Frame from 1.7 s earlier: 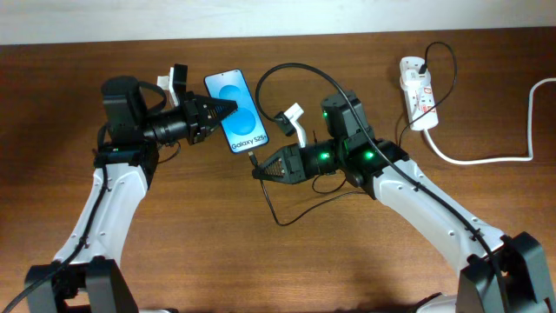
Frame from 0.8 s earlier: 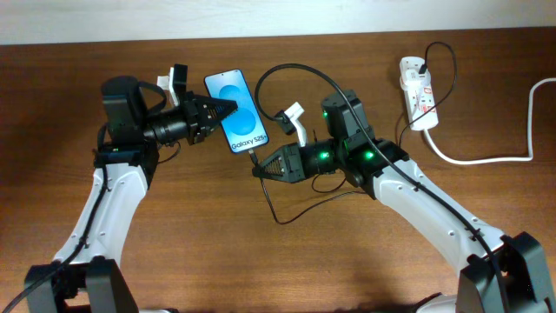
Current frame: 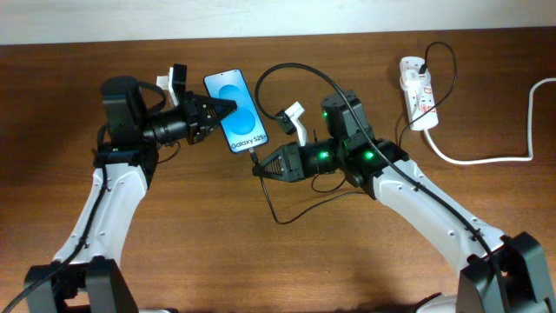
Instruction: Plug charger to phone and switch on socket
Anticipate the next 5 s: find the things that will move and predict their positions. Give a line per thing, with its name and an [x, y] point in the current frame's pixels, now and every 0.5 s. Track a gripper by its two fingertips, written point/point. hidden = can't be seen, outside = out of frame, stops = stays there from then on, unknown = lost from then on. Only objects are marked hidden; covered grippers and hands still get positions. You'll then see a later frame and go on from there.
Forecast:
blue-screen Galaxy smartphone: [236, 111] [236, 111] [236, 111] [238, 111] [240, 109] [242, 110] [242, 110] [243, 108] [246, 111] [249, 114] [250, 115]
robot's left gripper: [235, 106]/[235, 105] [235, 106]/[235, 105] [235, 106]/[235, 105] [237, 106]/[237, 106] [242, 105]/[242, 104] [243, 110]/[243, 109] [242, 107]/[242, 106] [247, 106]/[247, 105] [249, 110]/[249, 109] stops
robot's right gripper: [255, 171]/[255, 171] [255, 172]/[255, 172] [254, 170]/[254, 170] [253, 169]/[253, 169] [255, 168]/[255, 168] [256, 170]/[256, 170] [255, 166]/[255, 166] [255, 163]/[255, 163] [258, 167]/[258, 167] [264, 160]/[265, 160] [265, 160]/[269, 160]

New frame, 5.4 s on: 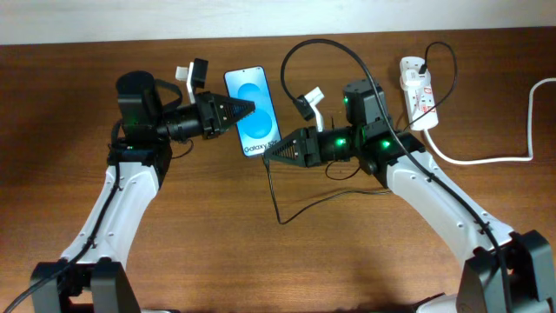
blue-screen Galaxy smartphone: [253, 111] [253, 110] [253, 109] [251, 107] [248, 106] [246, 105] [244, 105] [241, 105] [240, 107] [243, 118] [251, 127]
robot's left gripper: [254, 106]/[254, 106] [253, 105]/[253, 104] [252, 103]/[252, 103] [250, 104]/[250, 103] [248, 99]/[248, 98] [248, 102]/[248, 101] [248, 106]/[248, 105] [246, 104]/[246, 104] [239, 103]/[239, 103] [238, 115]/[238, 114] [255, 124]/[256, 124]
robot's right gripper: [267, 155]/[271, 155] [266, 158]/[269, 158] [267, 161]/[268, 161] [265, 159]/[265, 159] [262, 152]/[262, 152] [263, 154]/[263, 154] [263, 155]/[264, 156] [263, 153]/[265, 155] [266, 158]/[272, 162] [308, 145]/[321, 157] [331, 152]/[351, 166]

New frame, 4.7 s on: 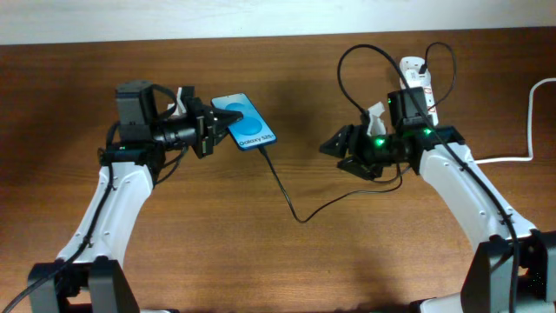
blue-screen Galaxy smartphone: [244, 122] [256, 130] [261, 141] [249, 159] [245, 161] stops
robot's left gripper: [242, 117]/[242, 116] [256, 126]/[256, 125] [262, 136]/[263, 136] [249, 155]/[250, 155] [245, 158]/[247, 157] [248, 162]/[252, 159] [245, 163]/[252, 160] [245, 164]/[253, 159] [243, 166]/[255, 159] [234, 164]/[250, 156] [234, 164]/[251, 155]
robot's right gripper: [322, 149]/[339, 164] [332, 153]/[353, 166] [333, 157]/[356, 169] [334, 161]/[358, 172] [334, 162]/[358, 174] [339, 165]/[364, 177] [340, 165]/[366, 177] stops

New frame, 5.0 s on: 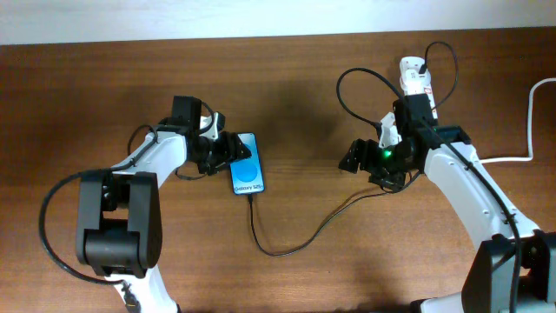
robot's left gripper: [234, 164]/[251, 155] [230, 165]/[248, 156] [227, 164]/[249, 153] [223, 155]/[250, 142] [223, 153]/[252, 138] [181, 156]/[221, 143] [118, 220]/[170, 203] [69, 290]/[127, 267] outside/[117, 294] outside/[116, 303] outside/[110, 284]
robot's right gripper: [341, 166]/[369, 179] [341, 166]/[369, 179] [341, 166]/[369, 179] [342, 166]/[371, 179] [342, 166]/[371, 179] [347, 170]/[377, 182] [350, 175]/[381, 187] [350, 177]/[381, 189] [351, 182]/[384, 195] [365, 190]/[369, 191] [362, 191]/[362, 191]

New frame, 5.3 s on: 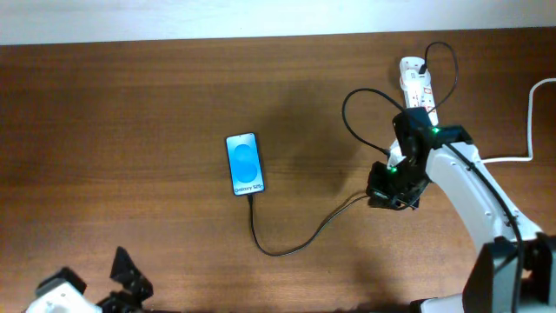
robot's left gripper: [73, 281]/[122, 250] [101, 261]/[148, 240] [102, 261]/[149, 240] [102, 261]/[149, 240] [108, 276]/[155, 255] stops
robot's right gripper: [371, 204]/[371, 204] [444, 189]/[444, 189] [481, 167]/[481, 167] [506, 111]/[506, 111] [454, 92]/[454, 92] [441, 88]/[441, 88] [431, 86]/[431, 86] [425, 89]/[425, 90] [426, 87]/[426, 87] [420, 90]/[420, 90] [416, 91]/[416, 91]

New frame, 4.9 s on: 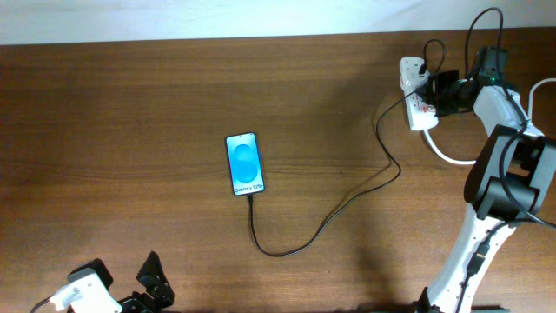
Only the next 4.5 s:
robot's right gripper: [415, 92]/[415, 92] [447, 99]/[447, 99] [486, 99]/[487, 99] [469, 119]/[469, 119] [456, 165]/[456, 165] [470, 209]/[470, 209] [457, 259]/[461, 260] [434, 259]/[487, 268] [450, 244]/[509, 252] [446, 212]/[502, 221]

